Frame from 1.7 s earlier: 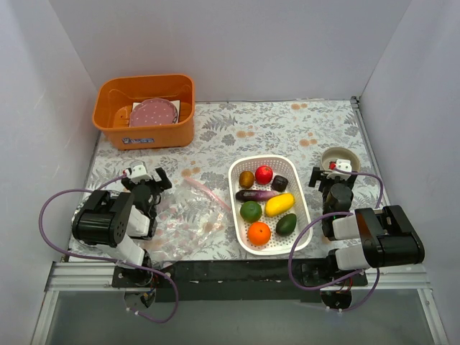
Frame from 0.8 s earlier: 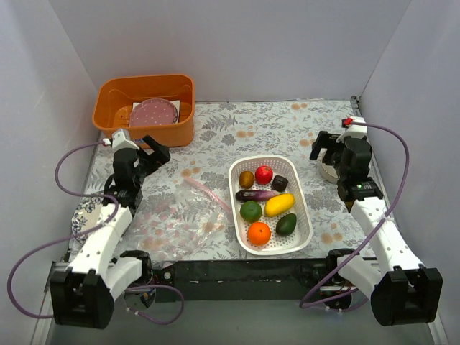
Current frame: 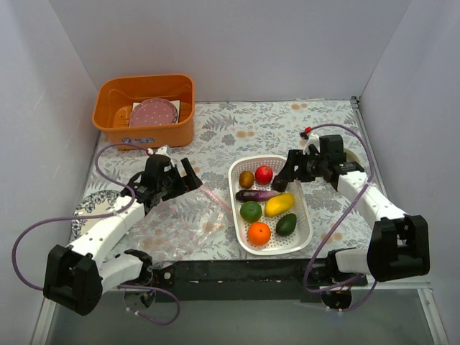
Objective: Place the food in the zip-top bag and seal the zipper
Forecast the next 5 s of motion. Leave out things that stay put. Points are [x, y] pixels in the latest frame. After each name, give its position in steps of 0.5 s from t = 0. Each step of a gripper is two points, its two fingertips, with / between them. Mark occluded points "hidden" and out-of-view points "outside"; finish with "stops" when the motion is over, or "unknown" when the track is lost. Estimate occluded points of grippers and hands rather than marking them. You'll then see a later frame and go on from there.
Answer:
clear zip-top bag with pink zipper: [181, 220] [182, 220] [183, 219] [183, 219] [183, 219] [183, 219] [185, 216] [186, 213] [185, 211] [188, 203] [189, 201]
purple eggplant: [258, 196] [262, 193] [266, 191] stops
round red fruit: [264, 175] [268, 174] [273, 173] [275, 173] [275, 173] hidden hidden hidden hidden [275, 173] hidden
brown kiwi: [247, 179] [251, 177] [255, 175] [256, 175] [256, 175] [256, 175] hidden hidden hidden hidden hidden
dark brown food chunk: [280, 183] [284, 183] [288, 182] [290, 182] [290, 182] [290, 182] [290, 182] [290, 182] [290, 182] hidden hidden
robot's left gripper: [180, 191]/[201, 182] [187, 197]/[209, 189] [199, 198]/[204, 196] [193, 195]/[211, 189] [192, 190]/[208, 184] [200, 188]/[201, 188] [195, 184]/[210, 179] [203, 184]/[205, 183] [202, 181]/[203, 181] [204, 178]/[205, 178] [208, 179]/[208, 179]
robot's right gripper: [277, 176]/[290, 176] [280, 169]/[296, 169] [276, 161]/[290, 159] [262, 175]/[274, 172] [257, 177]/[270, 174] [249, 186]/[260, 182] [241, 190]/[252, 186] [239, 191]/[251, 187] [237, 190]/[246, 186] [226, 194]/[234, 192] [220, 197]/[221, 197]

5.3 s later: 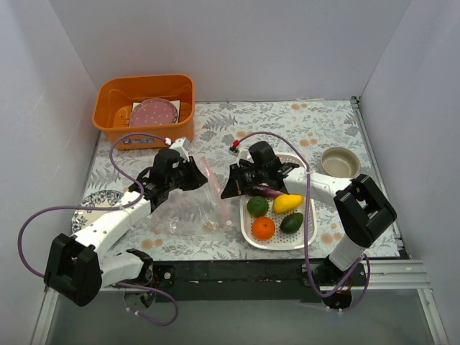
clear zip-top bag with pink zipper: [189, 201] [191, 193] [192, 190] [192, 190] [192, 190] [192, 190] [192, 190] [190, 190] [187, 189] stops
robot's left gripper: [206, 179]/[207, 179] [200, 177]/[215, 175] [209, 181]/[221, 178] [213, 177]/[223, 174] [210, 179]/[221, 177] [213, 179]/[223, 177] [215, 179]/[220, 178] [215, 179]/[216, 178] [208, 173]/[209, 173] [197, 173]/[198, 173] [206, 175]/[207, 175]
robot's right gripper: [221, 196]/[221, 196] [223, 191]/[223, 191] [220, 189]/[220, 189] [221, 191]/[221, 191] [222, 191]/[222, 191] [222, 192]/[222, 192] [222, 190]/[222, 190] [222, 190]/[222, 190] [223, 187]/[223, 187] [227, 188]/[227, 188] [234, 177]/[249, 175]

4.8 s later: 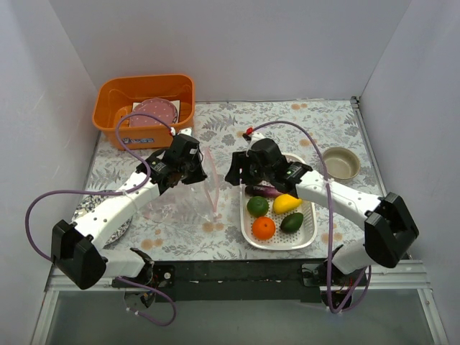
clear zip-top bag with pink zipper: [183, 189] [186, 189] [188, 189] [189, 188] [189, 188] [189, 188] [189, 188] [189, 188] [190, 190] stops
yellow mango: [287, 202] [287, 202] [287, 202] [287, 201] [286, 197] [286, 192] [282, 187] [265, 180] [234, 186] [227, 186] [225, 182]
robot's left gripper: [204, 175]/[204, 175] [209, 175]/[210, 175] [210, 177]/[211, 177] [210, 175]/[211, 175] [211, 175]/[212, 174] [211, 176]/[211, 175] [211, 176]/[212, 175] [211, 176]/[212, 175] [213, 178]/[214, 178] stops
robot's right gripper: [226, 178]/[239, 176] [264, 184]/[283, 187] [271, 190]/[292, 198] [275, 197]/[296, 204] [277, 198]/[294, 203] [277, 187]/[295, 193] [275, 186]/[293, 189] [257, 186]/[273, 185] [230, 196]/[240, 188] [222, 195]/[232, 189] [219, 189]/[230, 185]

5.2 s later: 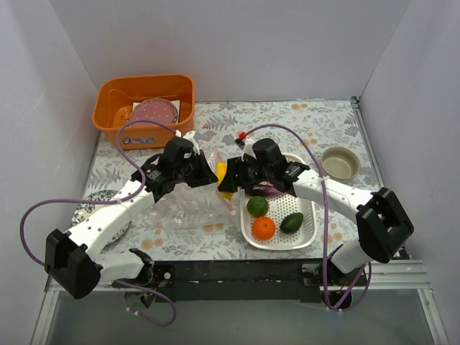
clear zip-top bag with pink zipper: [193, 190] [190, 187] [192, 185] [192, 185] [192, 185] [189, 152] [195, 163] [198, 178] stops
yellow mango: [224, 180] [221, 182] [212, 192] [212, 193] [212, 193] [185, 174] [179, 187] [172, 190] [171, 190] [167, 190] [167, 190]
robot's left gripper: [217, 179]/[217, 179] [215, 176]/[216, 176] [215, 175]/[216, 175] [214, 175]/[215, 175] [214, 174]/[214, 174] [198, 132]/[198, 131] [192, 145]/[193, 144] [206, 166]/[206, 166] [212, 171]/[213, 171] [213, 173]/[214, 172] [215, 173]/[216, 172]
robot's right gripper: [218, 188]/[230, 184] [216, 190]/[228, 184] [221, 188]/[232, 182] [230, 186]/[240, 183] [228, 191]/[229, 191] [219, 162]/[219, 162] [222, 172]/[222, 172] [236, 191]/[243, 190] [248, 185]/[265, 184] [255, 214]/[275, 211] [257, 228]/[277, 224]

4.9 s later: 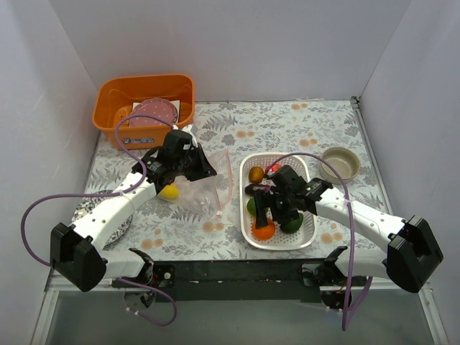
orange fruit: [263, 228] [263, 227] [258, 209] [246, 191] [231, 186] [230, 183] [224, 175] [201, 177] [185, 177] stops
robot's right gripper: [257, 226]/[277, 222] [256, 229]/[273, 225] [255, 219]/[272, 215] [238, 191]/[254, 188] [223, 186]/[237, 183] [223, 186]/[237, 184] [219, 177]/[233, 174] [218, 174]/[235, 171] [239, 184]/[258, 182] [261, 188]/[284, 188] [273, 207]/[297, 209]

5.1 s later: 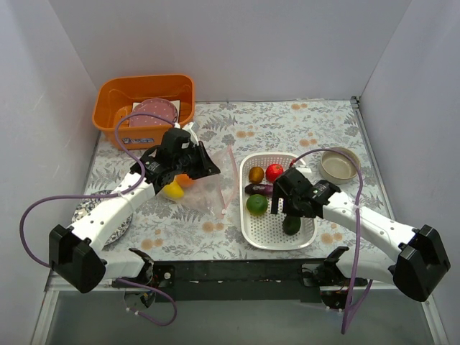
dark green avocado: [292, 222] [292, 222] [284, 221] [275, 205] [266, 197] [246, 183] [235, 181] [231, 182] [229, 180] [193, 189] [188, 189]
robot's right gripper: [275, 211]/[300, 213] [280, 219]/[301, 221] [276, 219]/[291, 220] [269, 204]/[284, 204] [257, 195]/[272, 195] [238, 181]/[251, 179] [227, 180]/[238, 177] [224, 183]/[235, 180] [221, 179]/[232, 176] [223, 174]/[239, 171] [258, 173]/[279, 174]

